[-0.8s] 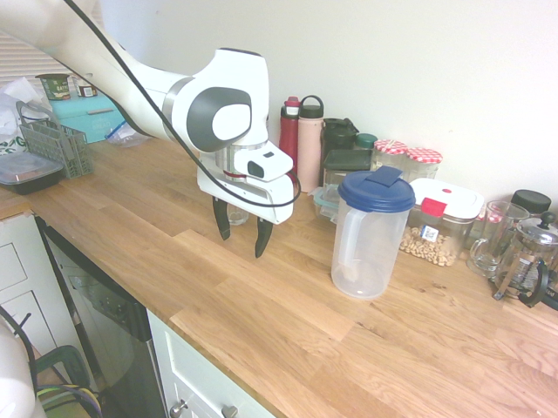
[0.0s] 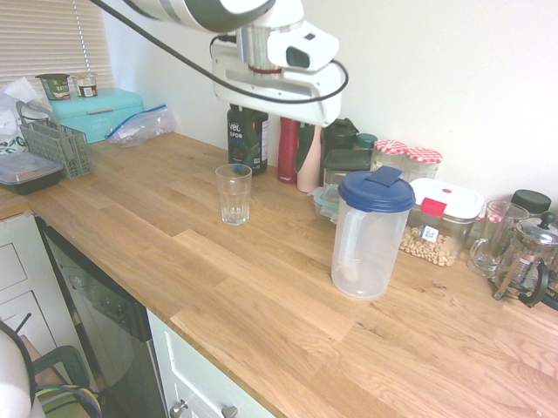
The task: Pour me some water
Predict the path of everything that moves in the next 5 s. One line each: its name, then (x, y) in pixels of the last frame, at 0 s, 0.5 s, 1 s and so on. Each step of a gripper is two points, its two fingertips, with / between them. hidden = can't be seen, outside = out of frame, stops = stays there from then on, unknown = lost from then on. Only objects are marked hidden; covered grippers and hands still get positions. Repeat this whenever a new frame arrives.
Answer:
clear pitcher with blue lid: (370, 233) (370, 233) (370, 233) (370, 232) (371, 228) (368, 223) (314, 193) (270, 169) (265, 171) (272, 168) (278, 165)
gripper: (294, 167)/(254, 155) (337, 180)/(288, 164) (362, 231)/(315, 213) (376, 241)/(337, 226) (364, 231)/(344, 224) (359, 226)/(355, 225) (332, 162)/(328, 162) (267, 148)/(264, 148) (274, 141)/(271, 142) (279, 130)/(277, 131) (278, 127)/(276, 128)

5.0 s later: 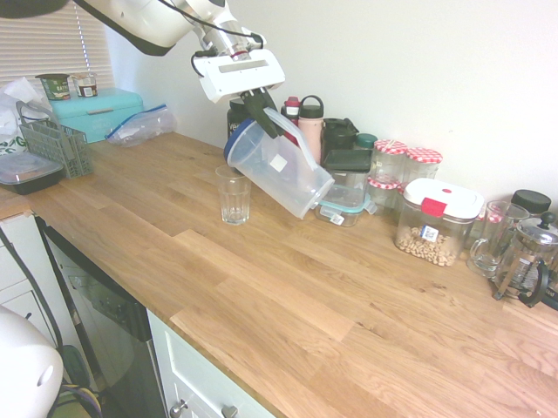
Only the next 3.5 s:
clear pitcher with blue lid: (278, 165) (273, 168) (267, 171) (266, 175) (318, 190) (370, 205) (389, 219) (378, 230)
gripper: (278, 127)/(276, 128) (277, 123)/(276, 124) (278, 109)/(275, 109) (269, 149)/(266, 149) (307, 175)/(303, 175) (354, 204)/(351, 203) (372, 218)/(369, 216) (357, 226)/(354, 224)

